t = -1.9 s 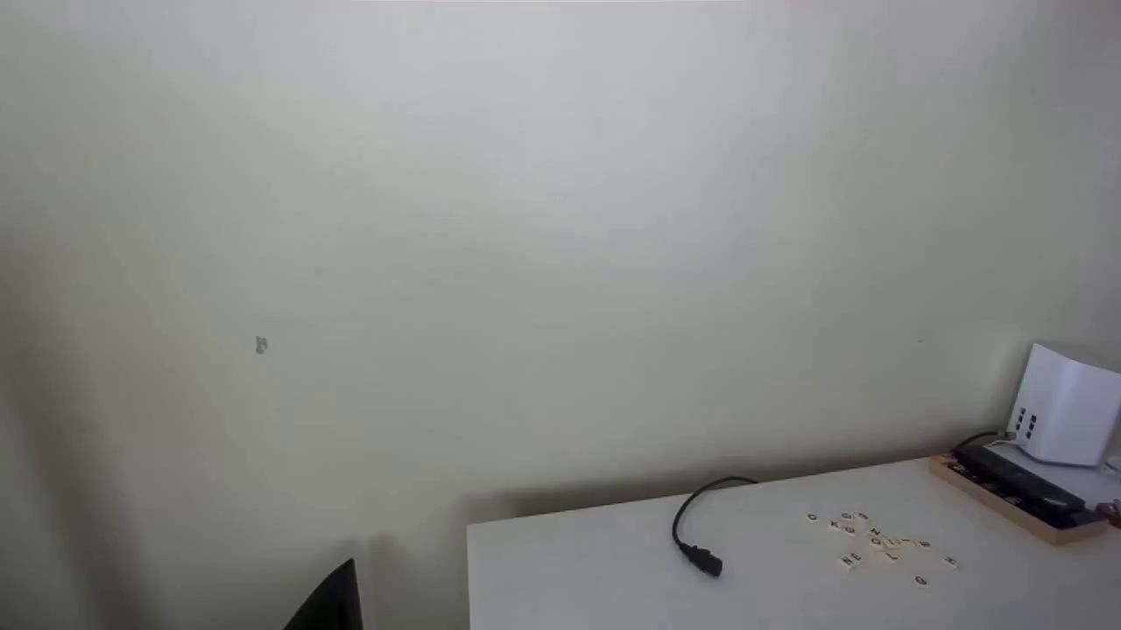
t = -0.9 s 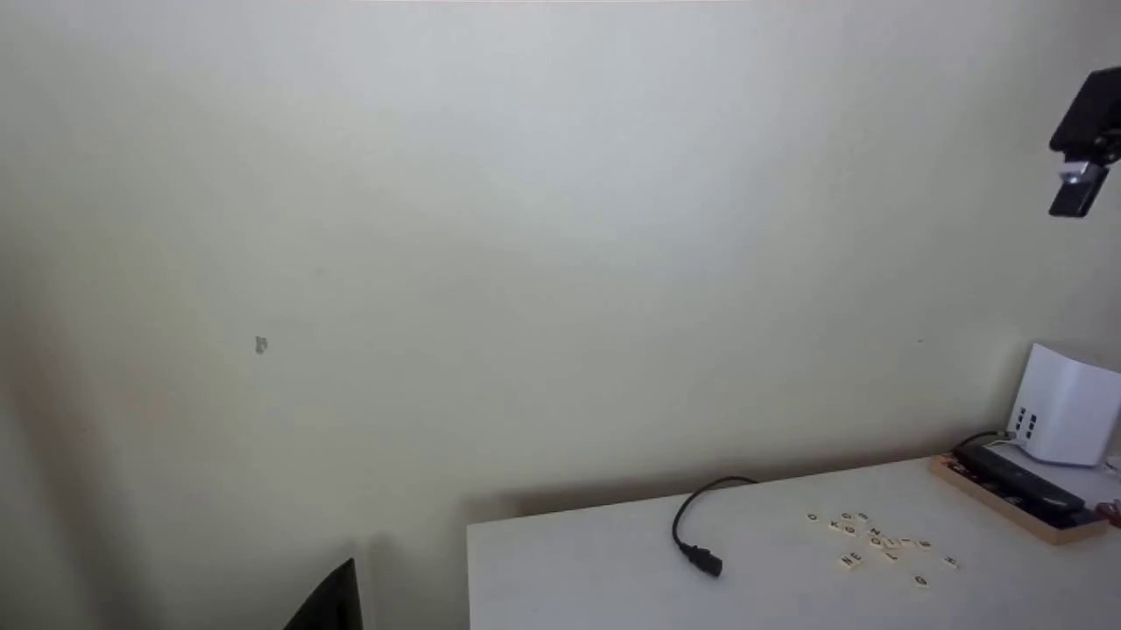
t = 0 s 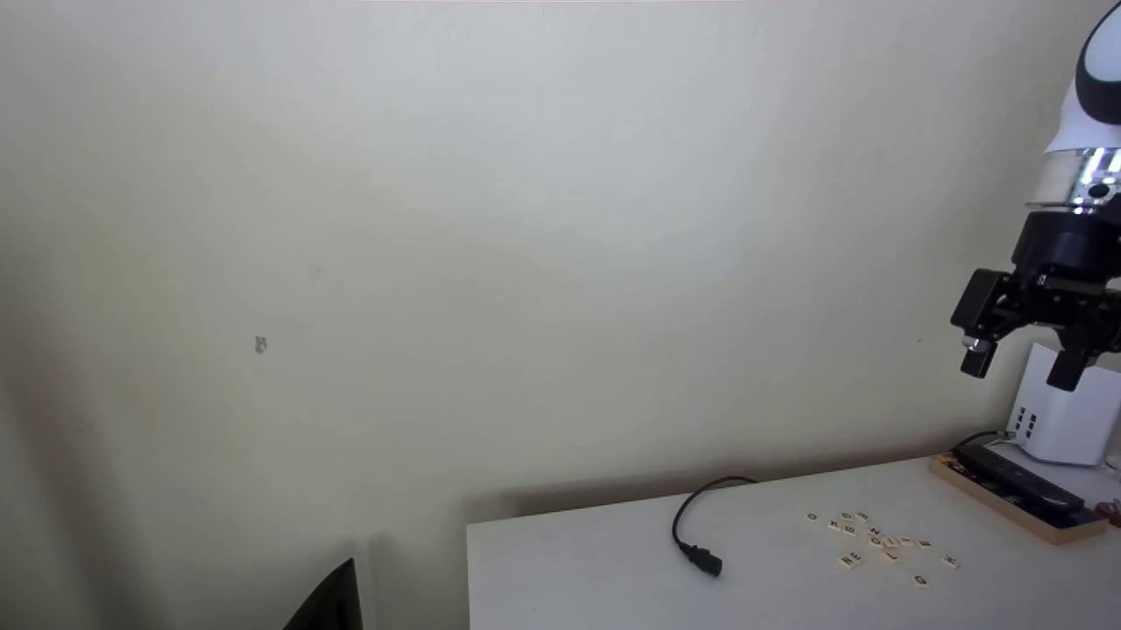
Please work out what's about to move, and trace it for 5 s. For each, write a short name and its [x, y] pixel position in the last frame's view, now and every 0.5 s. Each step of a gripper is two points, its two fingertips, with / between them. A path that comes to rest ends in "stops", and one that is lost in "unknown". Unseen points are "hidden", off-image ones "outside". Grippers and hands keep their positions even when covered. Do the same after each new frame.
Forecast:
gripper: [1059, 387]/[977, 375] [1061, 397]/[979, 387] [997, 432]/[924, 429] [959, 487]/[895, 494] [949, 510]/[887, 519] [946, 511]/[884, 519] [921, 512]/[865, 522] [916, 536]/[868, 550] [902, 556]/[868, 571] [906, 551]/[854, 568] [903, 543]/[846, 556]

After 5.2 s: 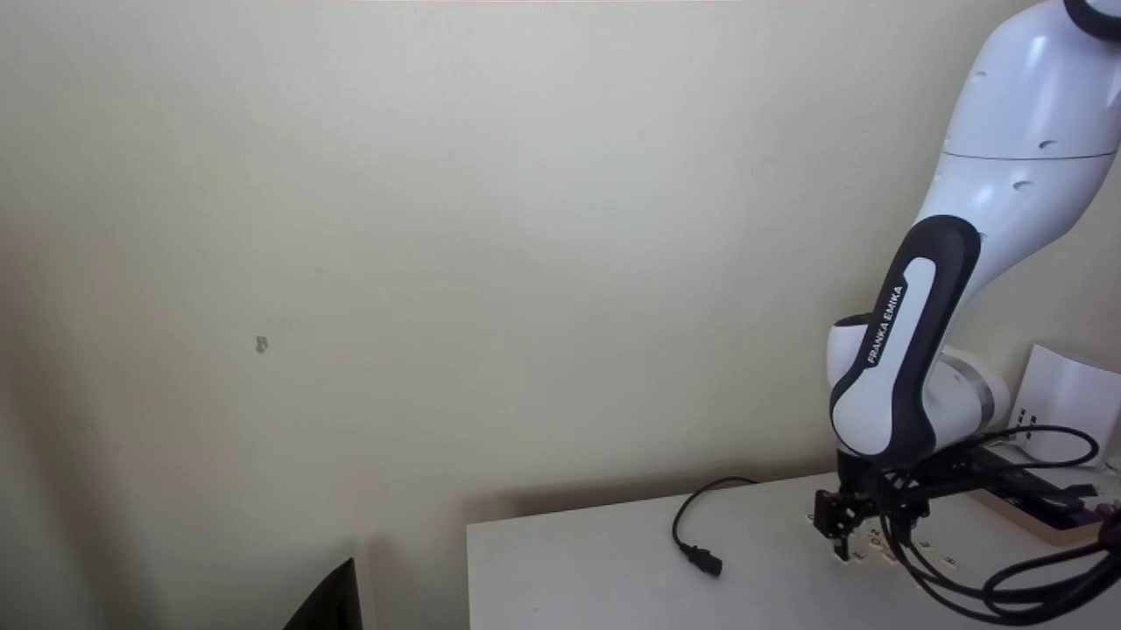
gripper: [901, 543]/[844, 556] [936, 546]/[877, 562] [935, 548]/[873, 563] [930, 550]/[867, 563] [903, 547]/[841, 555] [882, 536]/[821, 541] [883, 529]/[827, 536] [895, 540]/[862, 545] [886, 548]/[882, 549] [898, 550]/[898, 550] [902, 560]/[901, 560]

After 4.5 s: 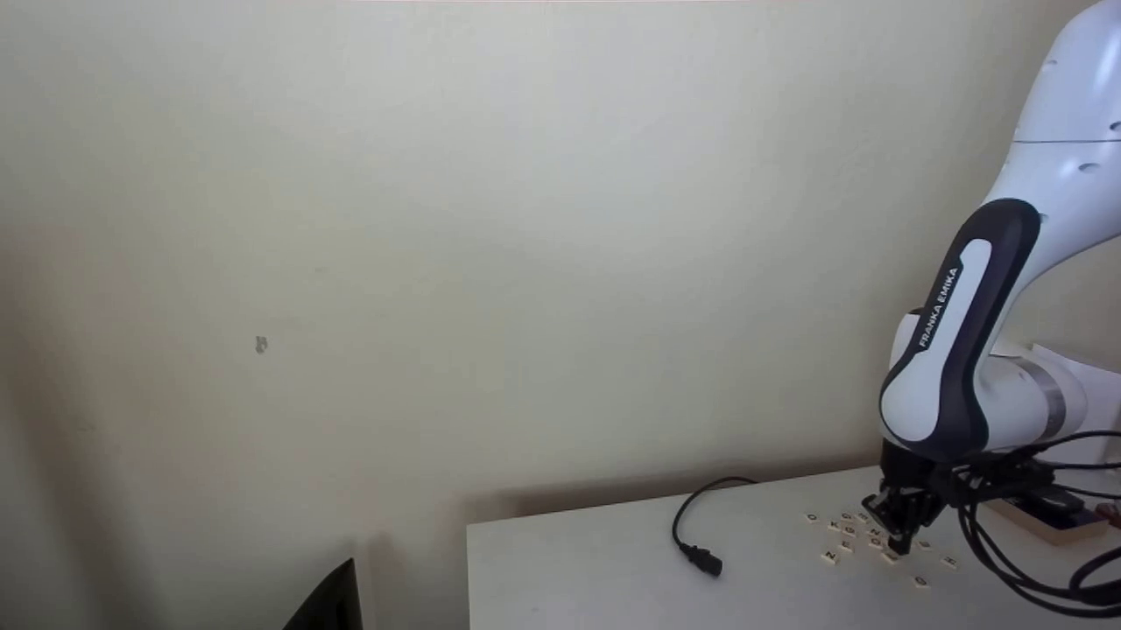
gripper: [899, 551]/[899, 551] [902, 560]/[901, 560] [897, 560]/[896, 560] [889, 561]/[889, 561] [889, 563]/[888, 564] [894, 568]/[894, 568] [890, 546]/[890, 547] [889, 539]/[888, 539] [885, 533]/[884, 533] [876, 540]/[876, 540] [874, 542]/[873, 542]

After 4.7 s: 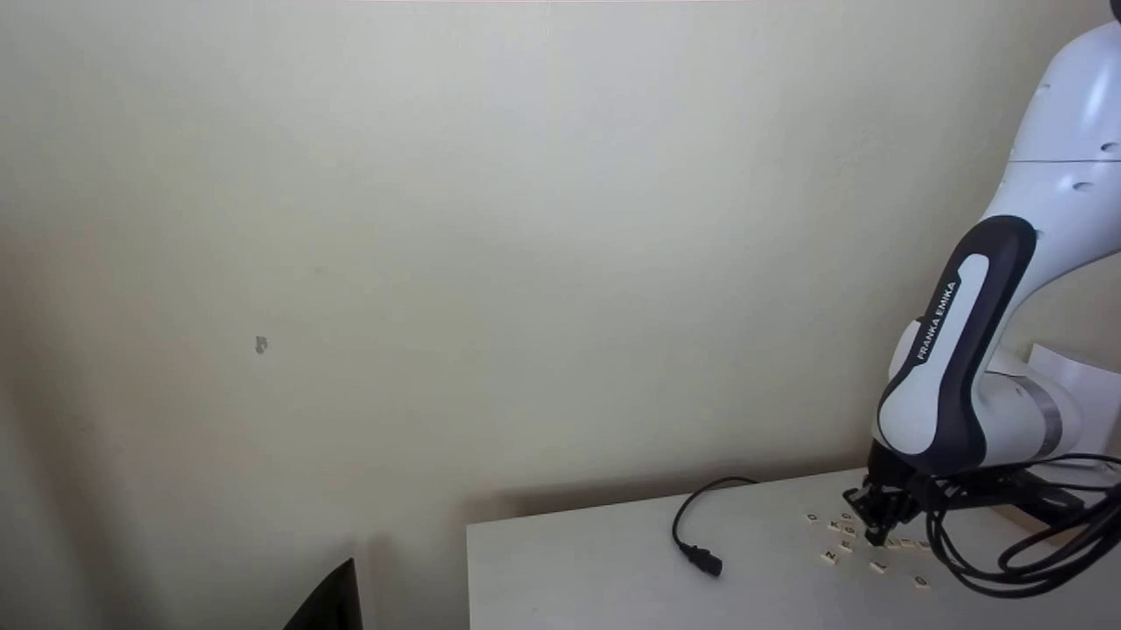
gripper: [874, 542]/[874, 542] [874, 542]/[873, 542] [876, 546]/[876, 546] [881, 552]/[881, 552] [884, 555]/[884, 555] [893, 561]/[893, 561] stops

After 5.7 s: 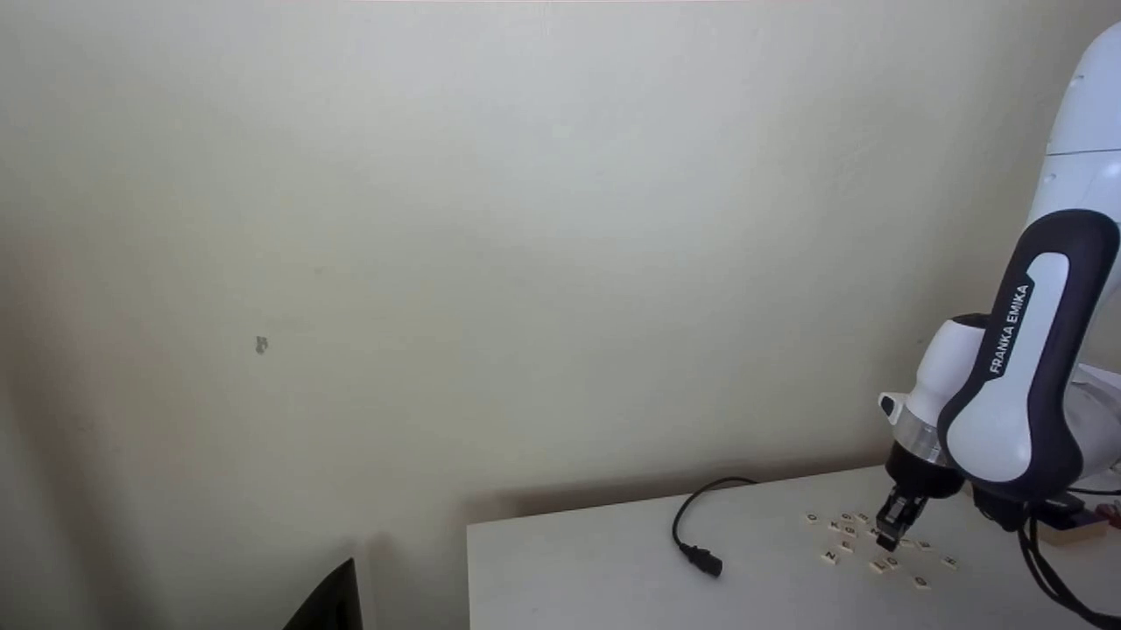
gripper: [886, 546]/[885, 547] [883, 533]/[883, 534] [880, 525]/[880, 525] [874, 524]/[873, 524] [872, 532]/[872, 532] [874, 532]/[874, 532] [872, 533]/[872, 534] [874, 538]/[874, 538] [884, 547]/[884, 548] [899, 554]/[899, 554] [906, 557]/[906, 557]

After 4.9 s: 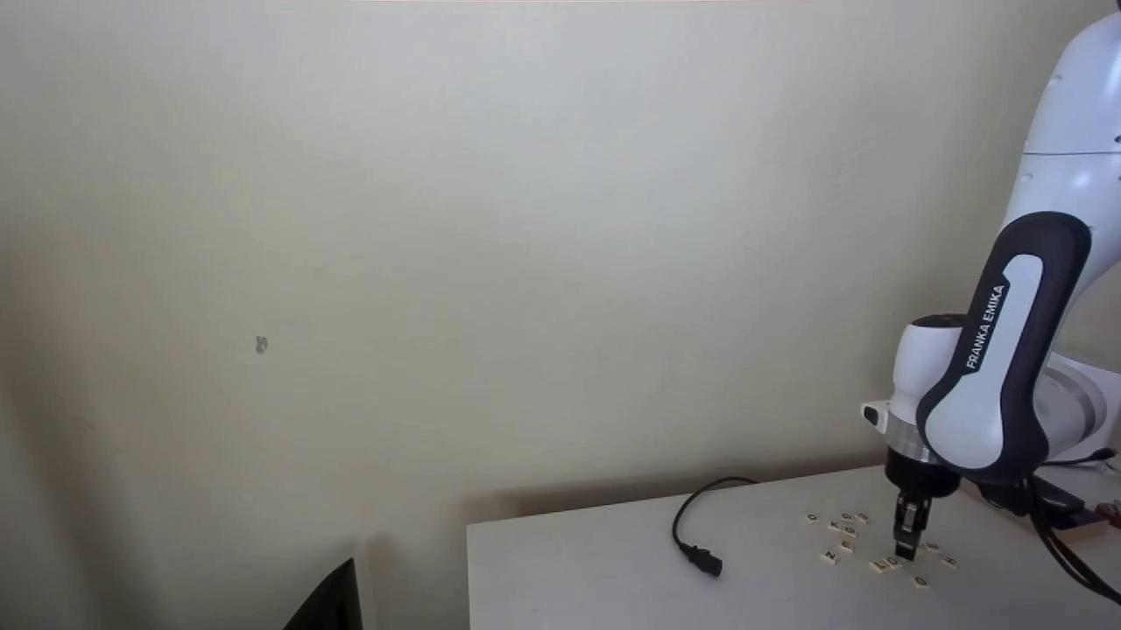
gripper: [905, 556]/[905, 557] [906, 558]/[906, 558] [906, 559]/[906, 559] [905, 560]/[905, 560] [904, 562]/[904, 563] [903, 564]/[903, 564] [902, 561]/[902, 562] [898, 548]/[898, 548] [914, 552]/[913, 553] [949, 557]/[948, 557] [941, 567]/[941, 567]

